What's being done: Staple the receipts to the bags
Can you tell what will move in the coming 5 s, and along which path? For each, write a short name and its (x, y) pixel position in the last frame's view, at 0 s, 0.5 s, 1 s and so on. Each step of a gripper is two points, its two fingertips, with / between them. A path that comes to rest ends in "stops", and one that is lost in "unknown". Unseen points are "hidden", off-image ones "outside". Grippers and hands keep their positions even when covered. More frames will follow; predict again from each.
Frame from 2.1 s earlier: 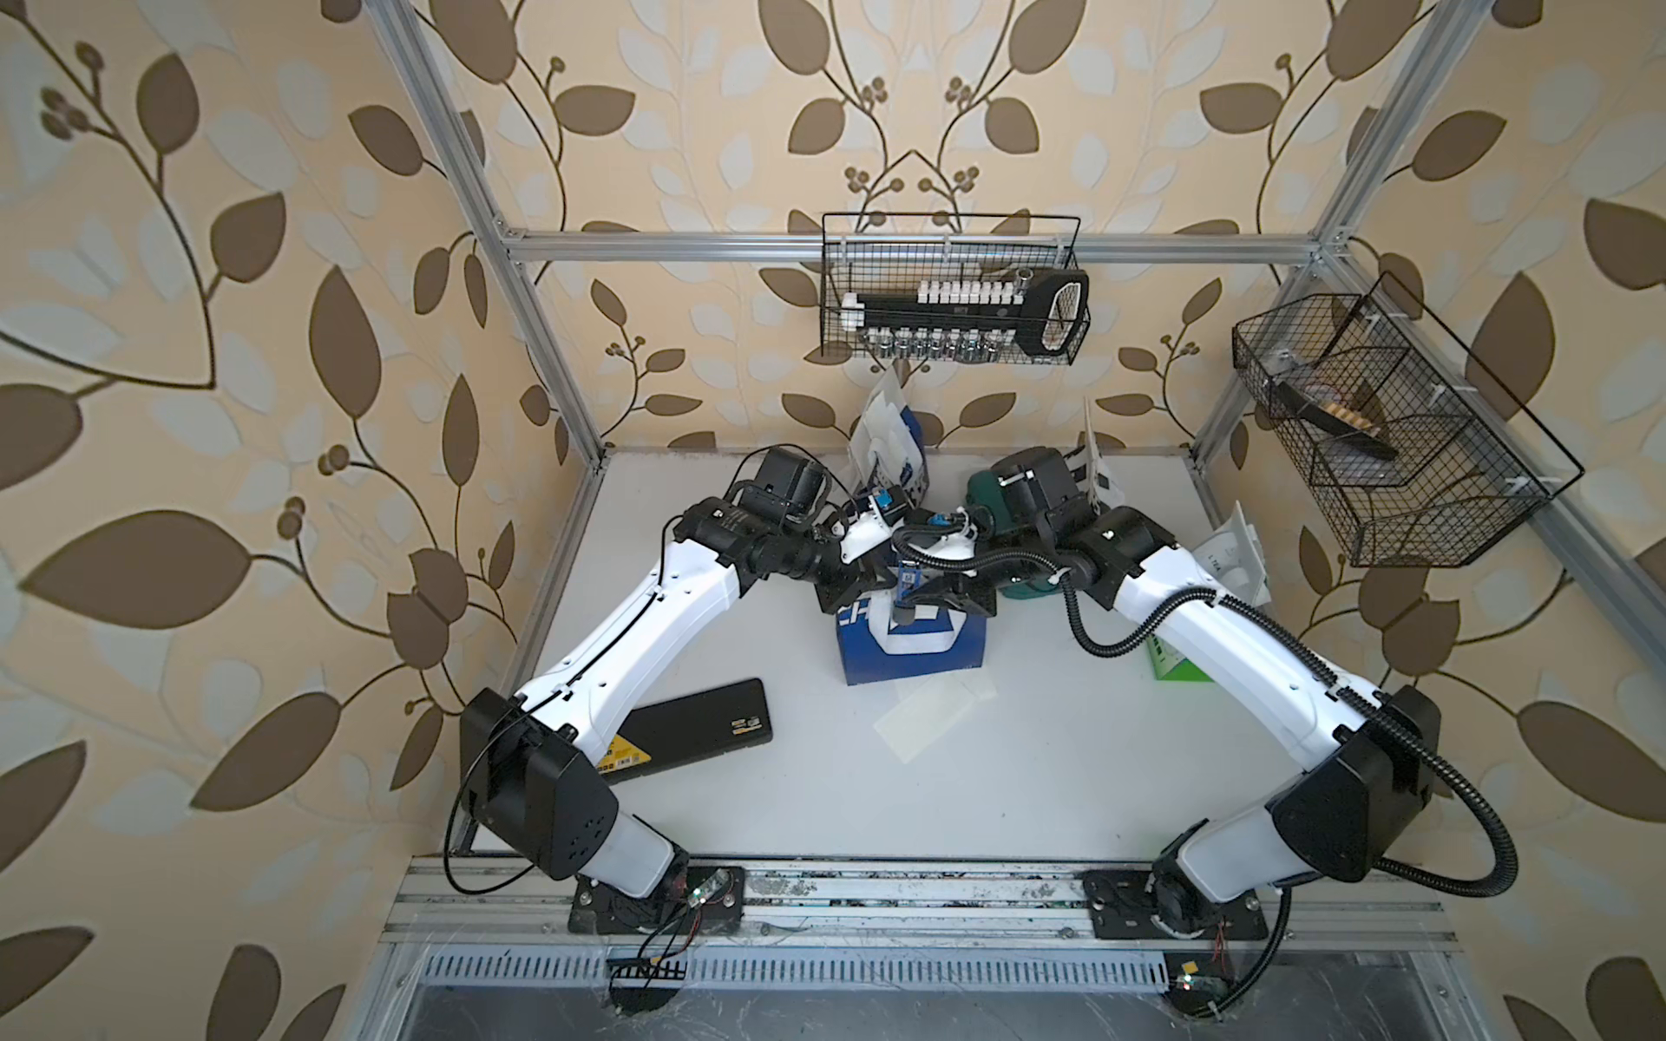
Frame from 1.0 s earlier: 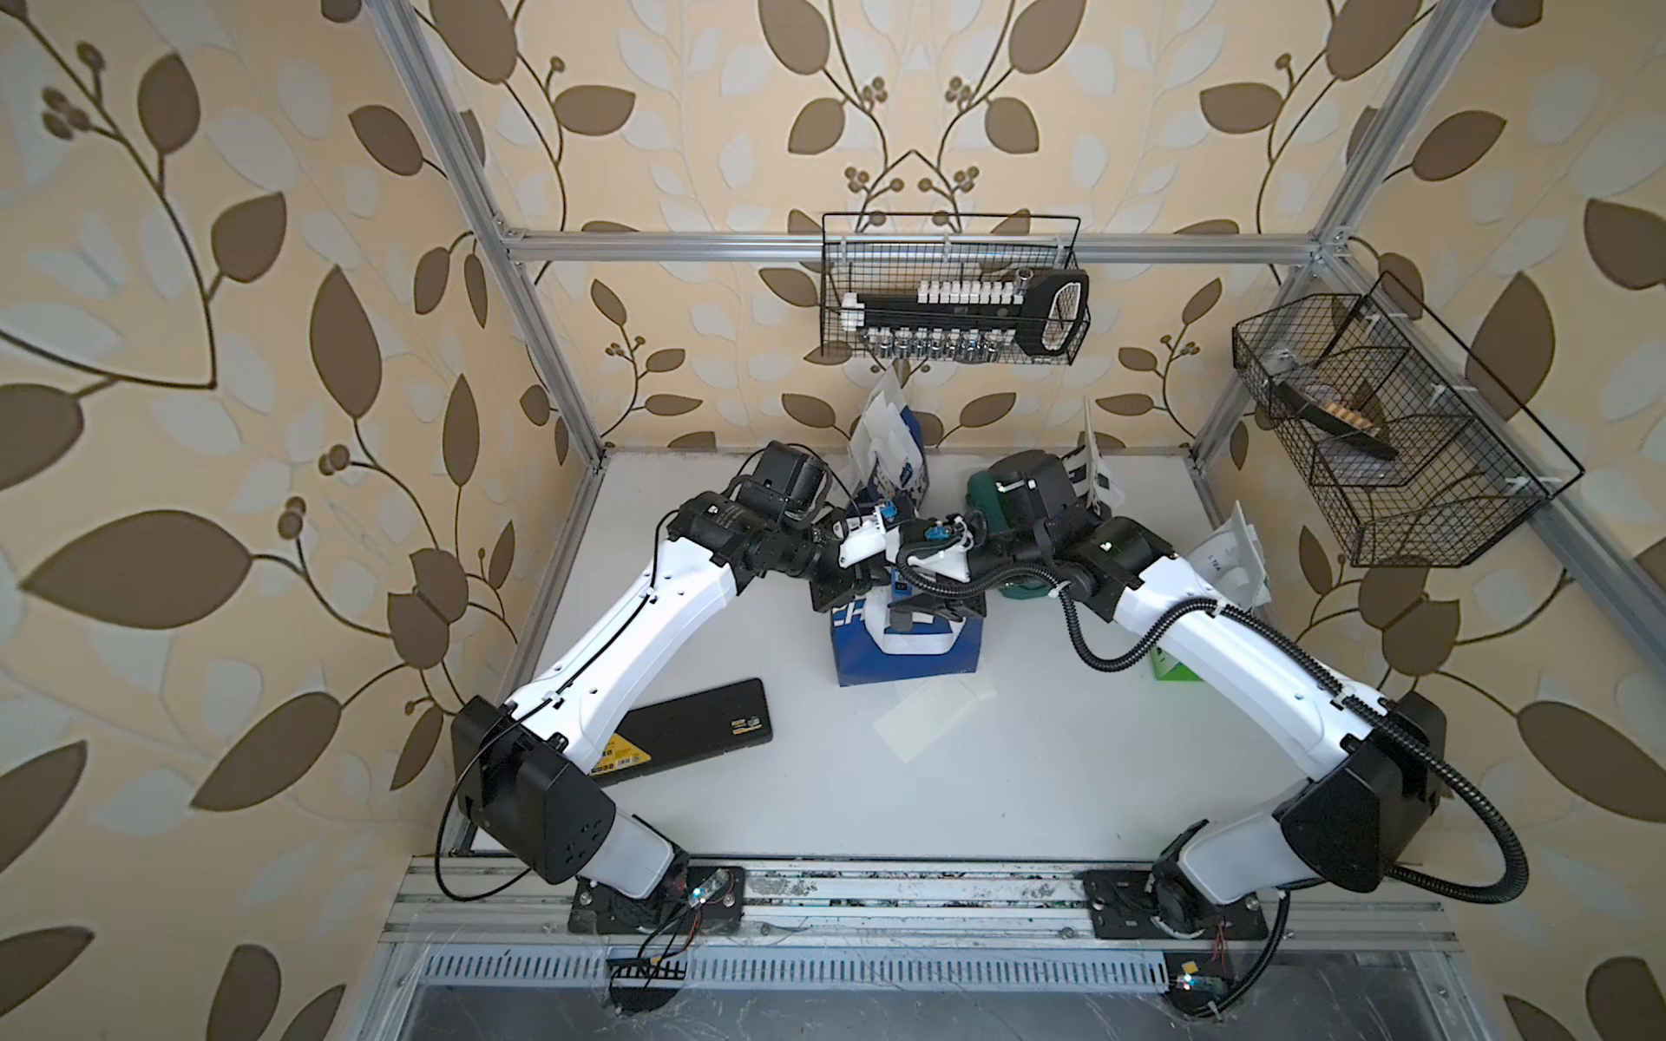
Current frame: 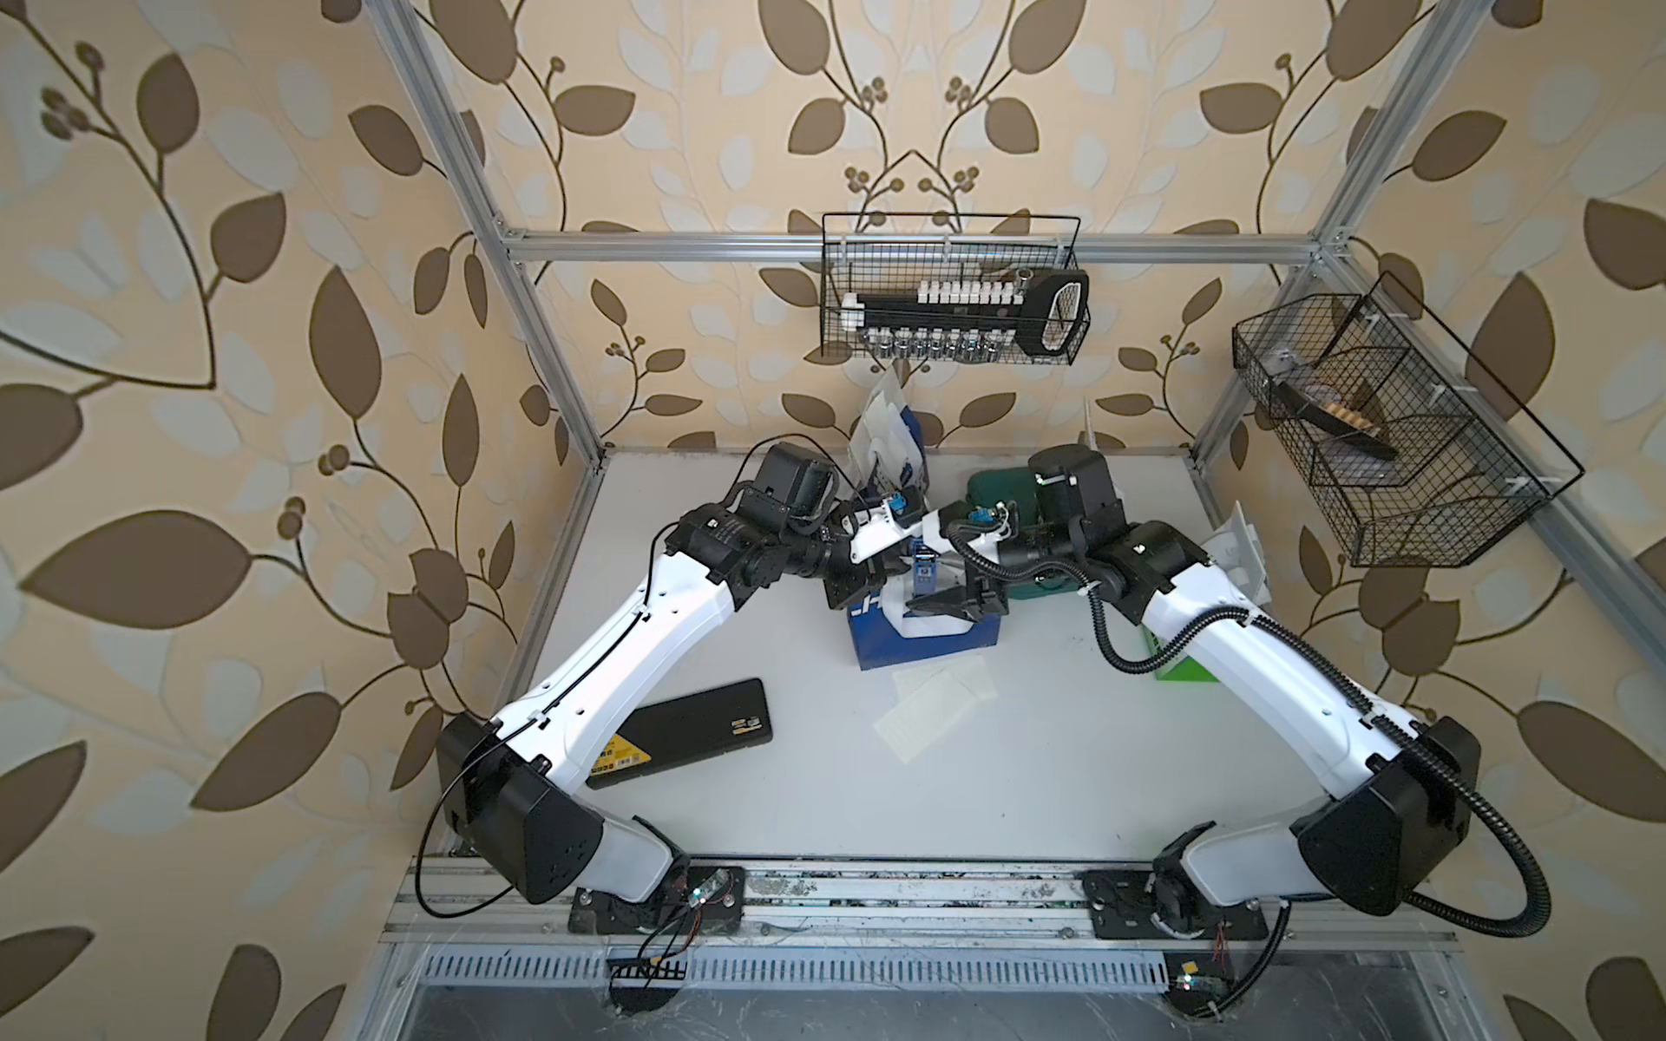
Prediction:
bright blue bag with white handles: (921, 604) (907, 599) (900, 595) (921, 597) (941, 604) (956, 611) (949, 618) (952, 608) (934, 594) (874, 563) (824, 537)
blue stapler: (942, 586) (932, 575) (927, 566) (944, 556) (963, 540) (977, 530) (969, 538) (989, 513) (1031, 452) (1054, 420) (1045, 502)
robot's left gripper: (908, 567)/(909, 570) (900, 561)/(901, 564) (893, 555)/(894, 558) (914, 547)/(915, 551) (922, 539)/(924, 542) (944, 559)/(945, 562) (942, 567)/(943, 571) (946, 554)/(947, 557) (925, 553)/(927, 556) (819, 507)/(822, 509) (777, 474)/(792, 485)
robot's right gripper: (909, 600)/(908, 546) (901, 589)/(902, 544) (896, 566)/(896, 541) (908, 552)/(929, 514) (916, 545)/(944, 507) (956, 521)/(994, 473) (944, 529)/(968, 497) (972, 486)/(986, 472) (1030, 399)/(1048, 391) (1062, 373)/(1084, 370) (1027, 465)/(1048, 464)

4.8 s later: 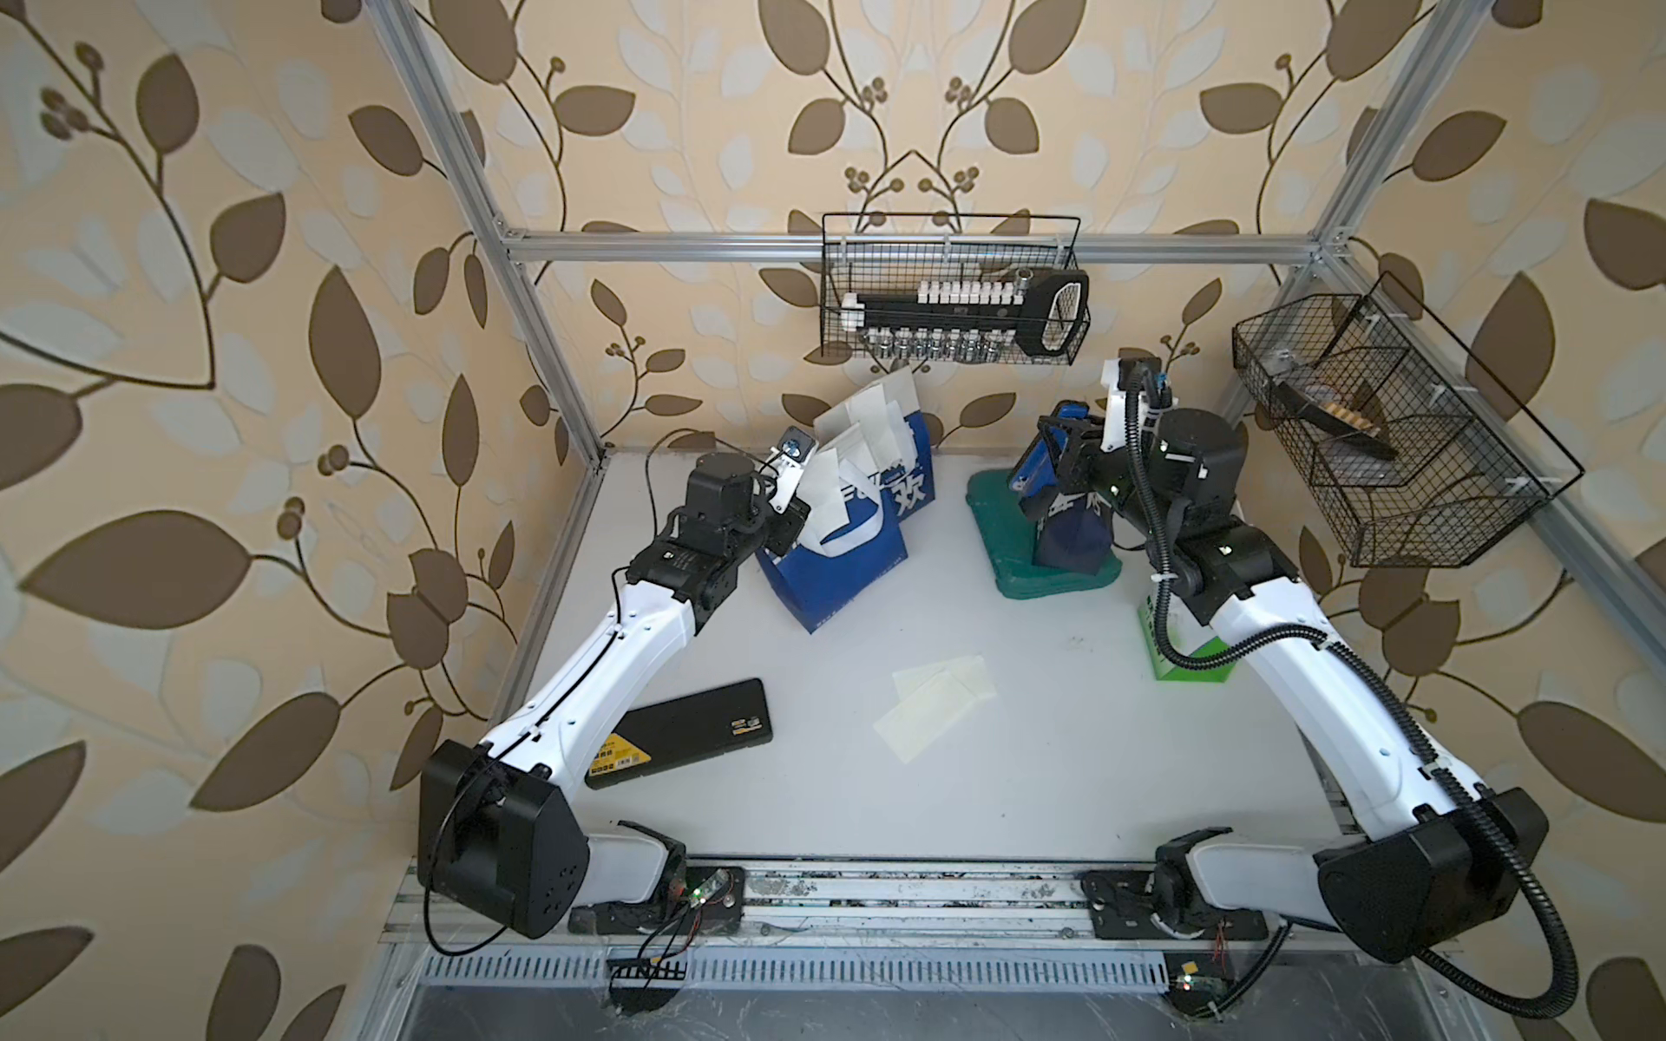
navy bag with white handles: (1075, 510) (1075, 510) (1075, 510) (1075, 510) (1072, 511) (1071, 515) (1059, 523) (1008, 574) (951, 633) (928, 657) (888, 596)
blue stapler: (1046, 455) (1043, 571) (1042, 663) (1044, 701) stops
robot's left gripper: (789, 483)/(791, 484) (779, 430)/(805, 449) (821, 420)/(878, 469) (858, 499)/(917, 534) (833, 526)/(898, 538) (831, 529)/(897, 539) (828, 523)/(894, 535) (832, 499)/(888, 537) (881, 523)/(920, 572) (913, 551)/(924, 567) (891, 512)/(893, 513)
robot's right gripper: (1045, 420)/(1066, 419) (1022, 546)/(1042, 548) (1037, 651)/(1057, 654) (1029, 639)/(1071, 645) (1063, 453)/(1118, 454) (1079, 420)/(1126, 422) (1090, 442)/(1091, 442) (991, 509)/(991, 509) (953, 556)/(952, 555) (933, 567)/(932, 566) (966, 542)/(991, 529)

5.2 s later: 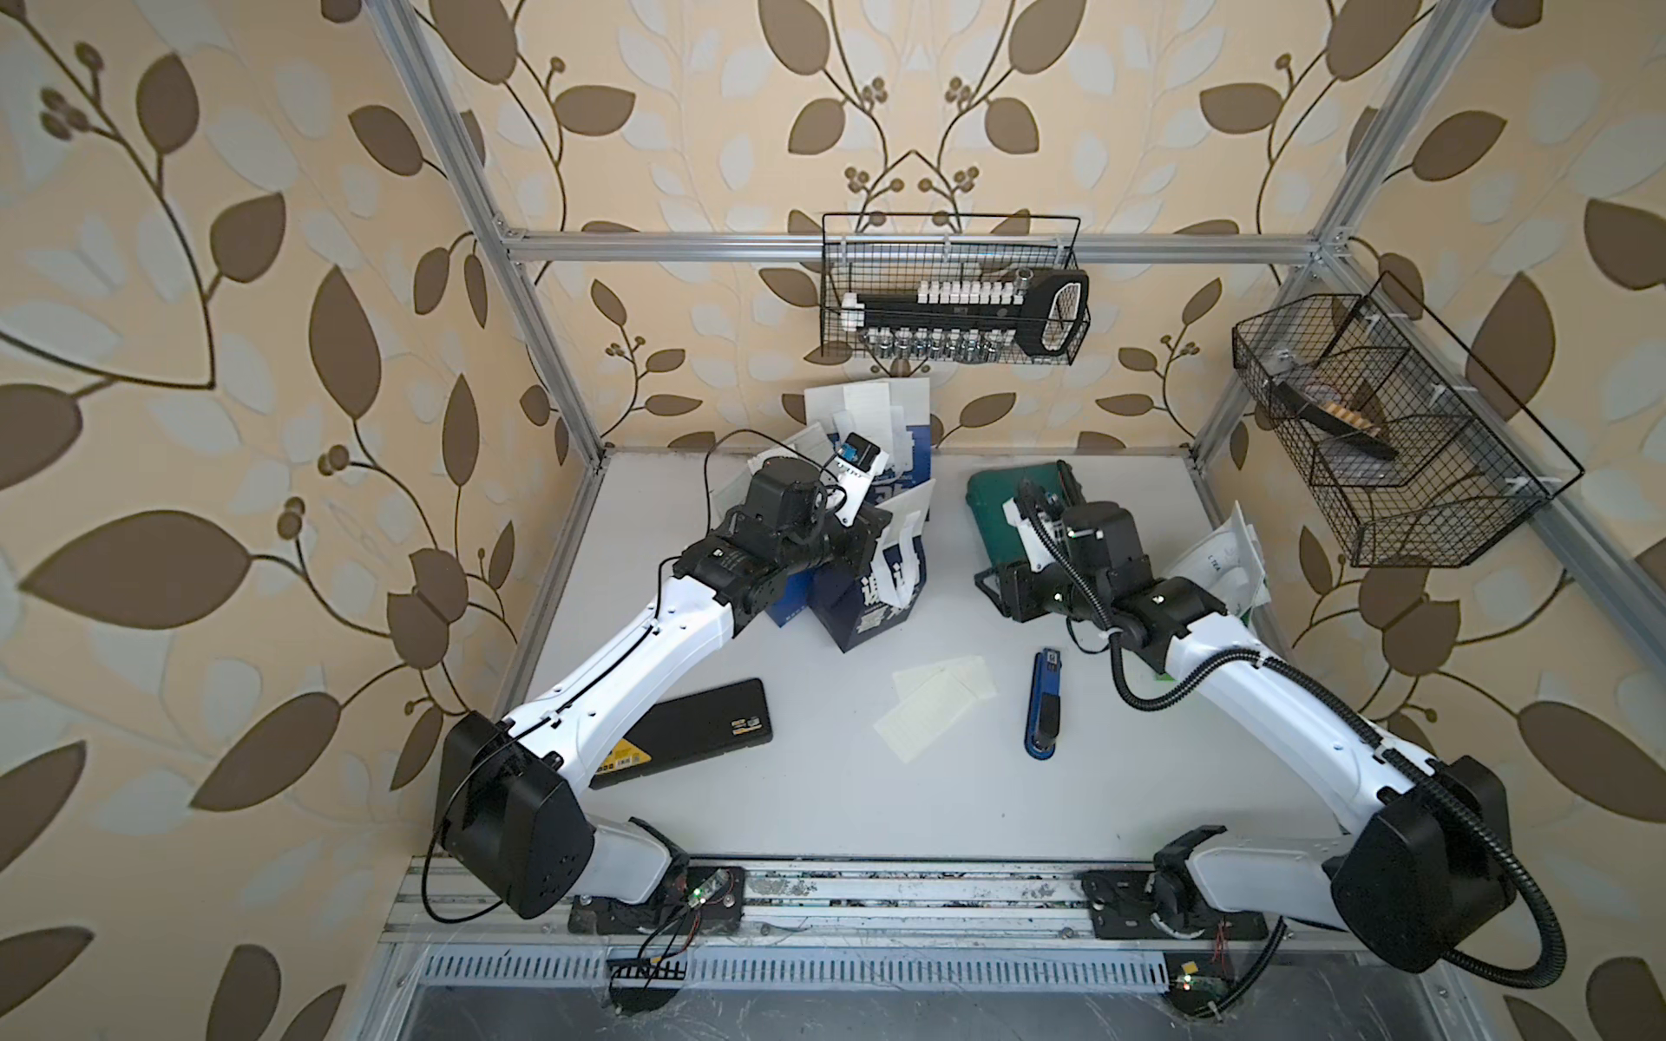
navy bag with white handles: (872, 570) (881, 601) (877, 609) (877, 609) (876, 611) (867, 624) (861, 633) (859, 637) (860, 643) stops
pale paper receipt: (940, 679) (940, 679) (938, 681) (921, 695) (903, 716) (898, 717) (895, 719) (895, 718) (907, 706) (926, 683) (950, 663)
robot's left gripper: (886, 516)/(889, 518) (875, 548)/(877, 549) (870, 554)/(873, 555) (871, 554)/(873, 555) (871, 555)/(873, 556) (863, 564)/(865, 566) (852, 580)/(854, 581) (851, 581)/(853, 582) (869, 587)/(871, 588) (876, 568)/(891, 585) (863, 563)/(883, 587)
robot's right gripper: (976, 582)/(1003, 573) (959, 700)/(985, 691) (962, 708)/(987, 702) (950, 703)/(967, 700) (949, 706)/(959, 705) (942, 711)/(957, 710) (938, 715)/(951, 717) (939, 725)/(940, 726) (945, 674)/(946, 674) (962, 653)/(962, 652) (932, 603)/(932, 602)

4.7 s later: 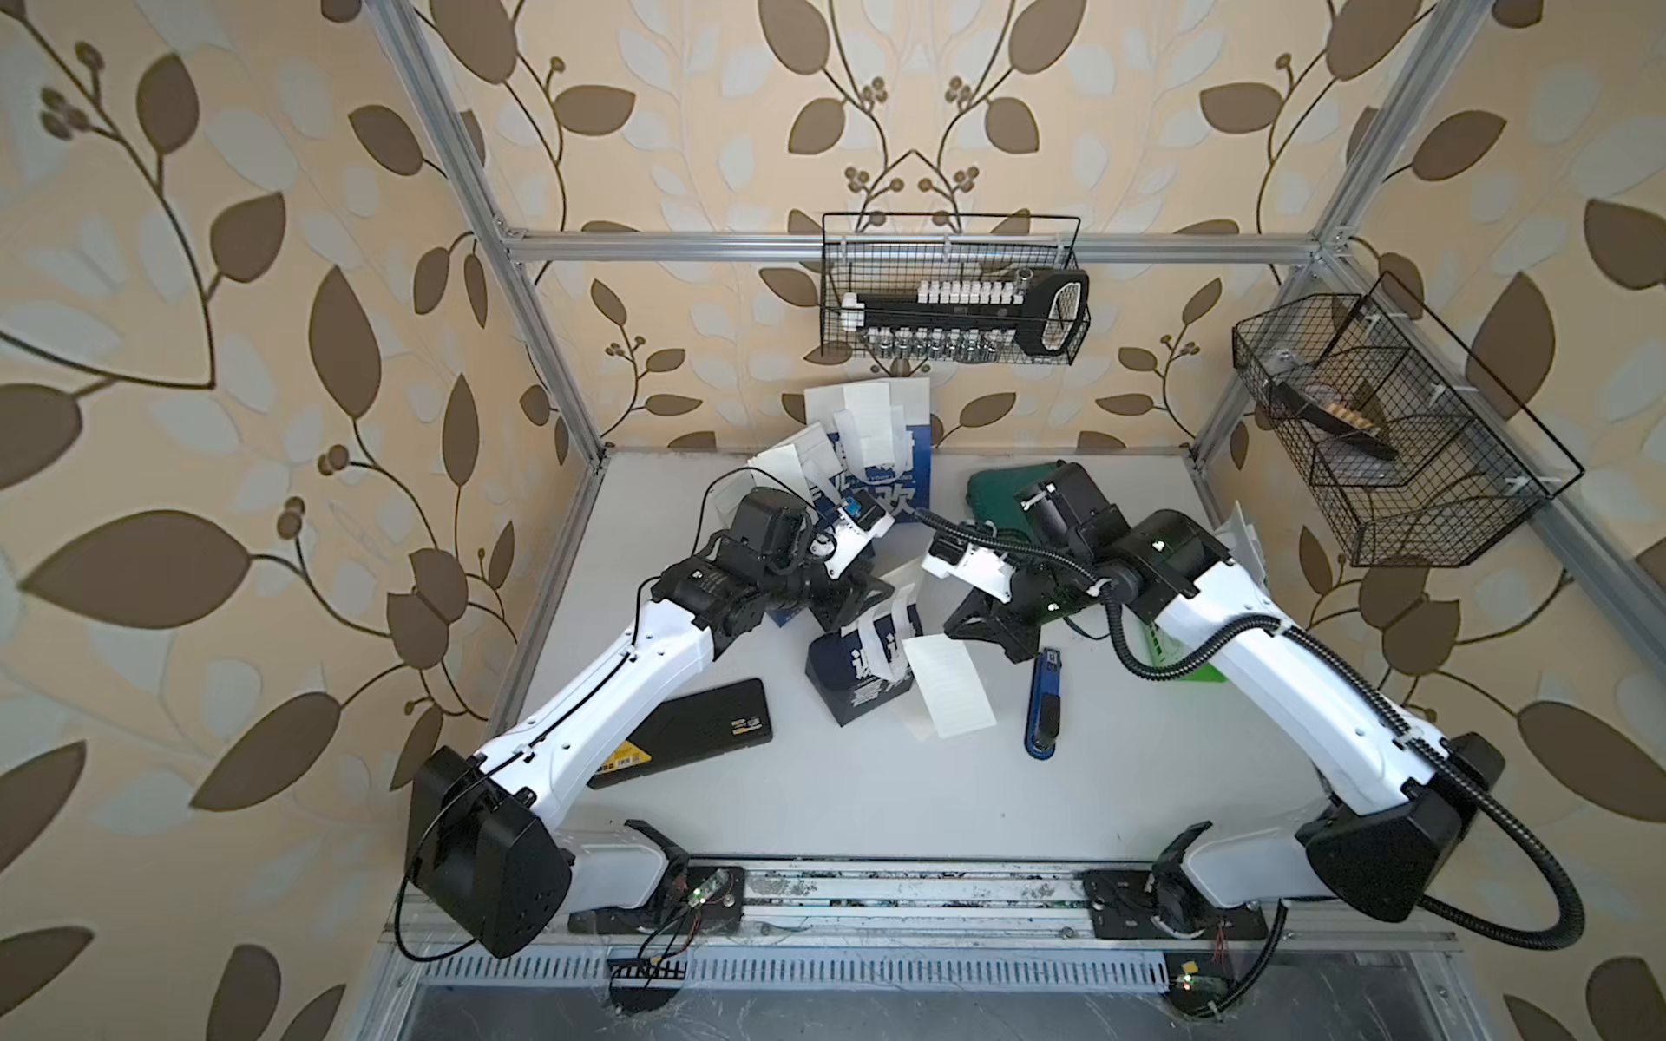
pale paper receipt: (950, 684) (950, 644) (961, 682) (998, 802) (1030, 841) (1027, 843) (1002, 798) (963, 680) (942, 622) (934, 622) (926, 622)
robot's left gripper: (871, 569)/(890, 591) (860, 565)/(883, 592) (855, 567)/(880, 599) (855, 566)/(881, 599) (840, 531)/(878, 562) (796, 491)/(851, 516) (789, 499)/(846, 525) (842, 555)/(884, 593) (886, 562)/(913, 591) (904, 564)/(919, 581) (912, 573)/(917, 578)
robot's right gripper: (947, 633)/(947, 632) (919, 583)/(920, 582) (908, 580)/(909, 579) (932, 622)/(935, 618) (971, 764)/(1009, 743) (996, 832)/(1040, 805) (999, 808)/(1001, 807) (957, 617)/(958, 617) (926, 611)/(927, 610) (918, 605)/(918, 605) (916, 601)/(916, 601)

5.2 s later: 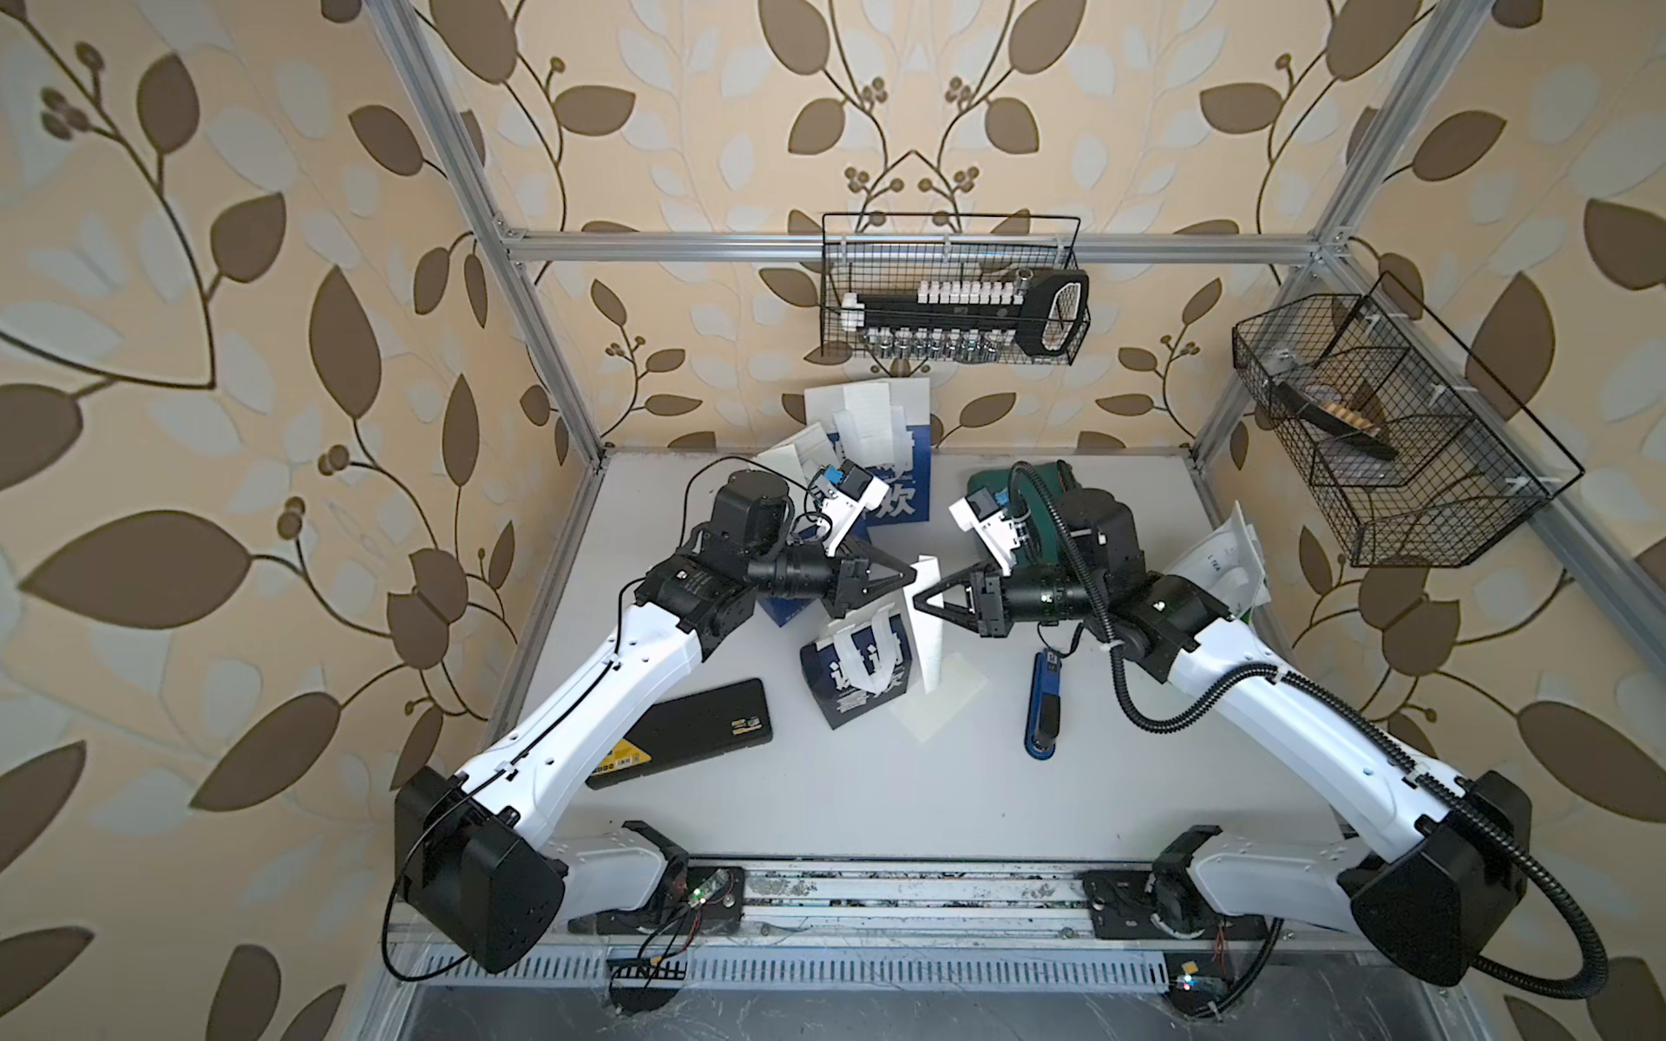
pale paper receipt: (927, 625) (903, 565) (919, 601) (919, 622) (905, 665) (885, 645) (878, 624) (872, 624) stops
robot's left gripper: (912, 572)/(914, 573) (887, 528)/(888, 529) (895, 556)/(896, 558) (887, 545)/(896, 559) (840, 561)/(870, 590) (837, 588)/(867, 615) (841, 597)/(861, 613) (842, 595)/(853, 603) (842, 596)/(848, 600) (833, 590)/(856, 607) (826, 598)/(845, 611)
robot's right gripper: (914, 602)/(919, 598) (951, 590)/(960, 577) (941, 586)/(941, 566) (926, 583)/(926, 583) (899, 654)/(899, 654) (880, 631)/(880, 630) (877, 599)/(877, 599) (868, 602)/(868, 602) (865, 605)/(865, 604) (864, 616)/(864, 616) (861, 623)/(862, 623)

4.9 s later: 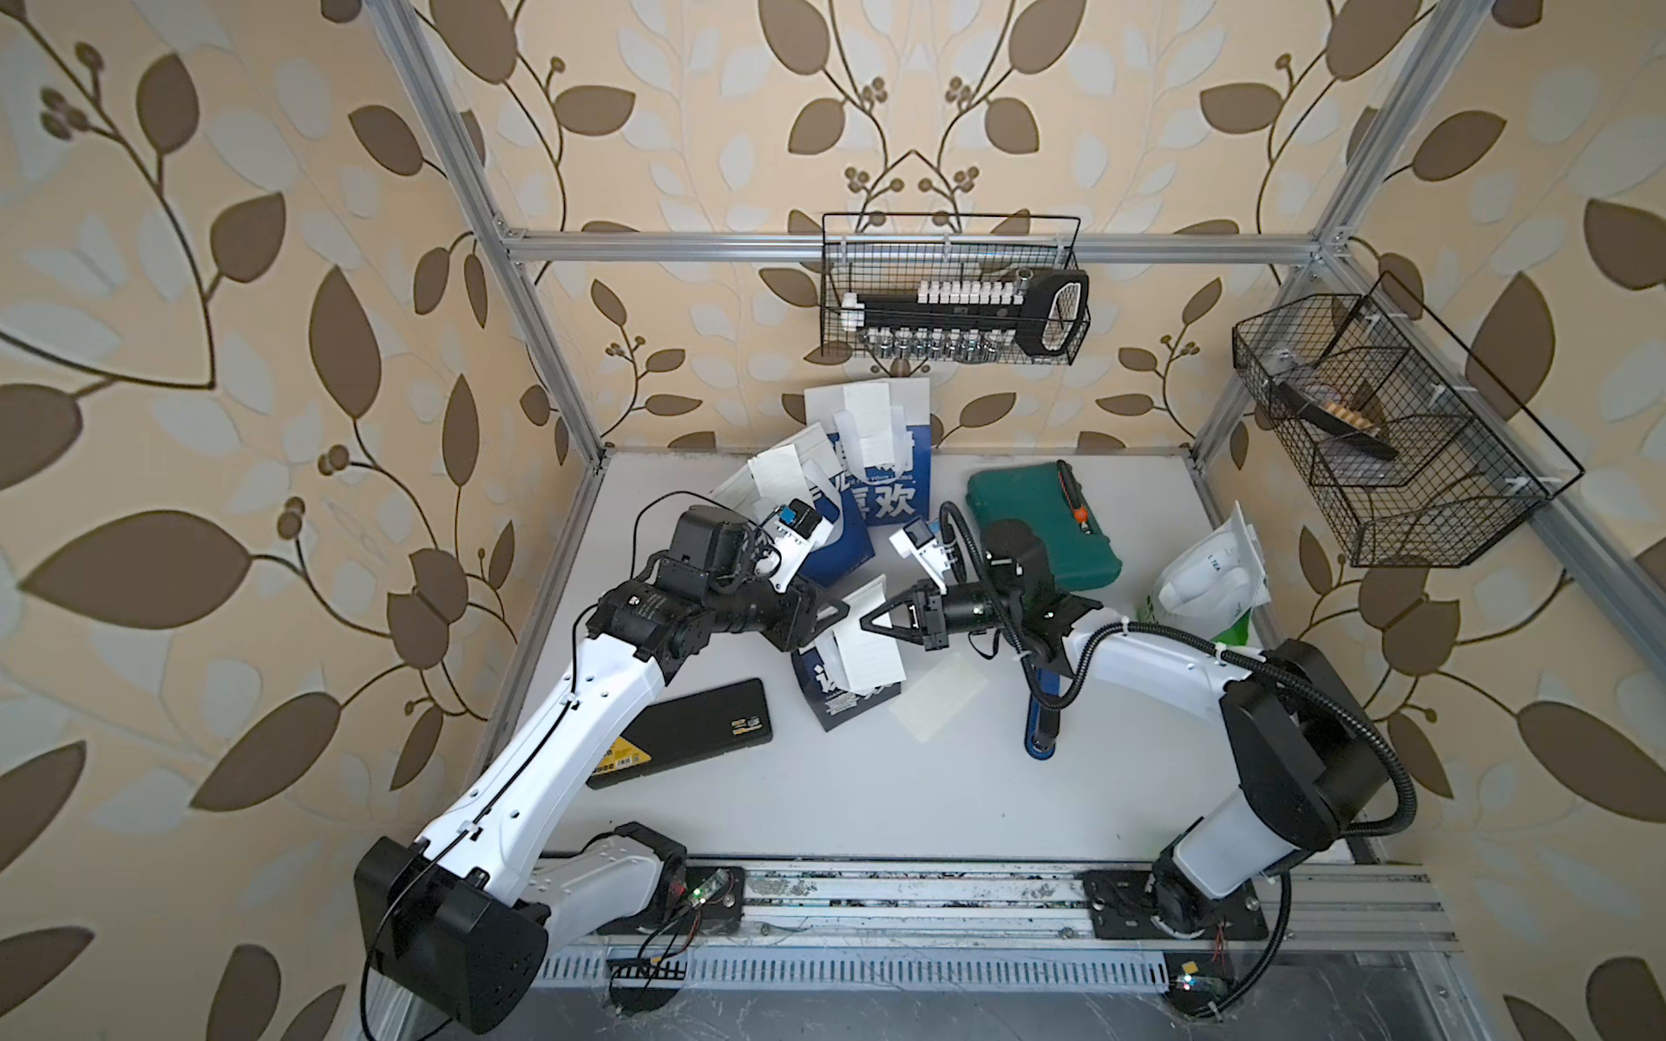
robot's right gripper: (861, 623)/(862, 622) (859, 625)/(859, 625) (856, 619)/(857, 619) (860, 612)/(860, 612) (860, 616)/(860, 615) (859, 613)/(859, 613) (855, 621)/(855, 620) (853, 619)/(854, 619) (883, 600)/(896, 588) (1025, 636)/(1068, 639) (1048, 682)/(1061, 684)

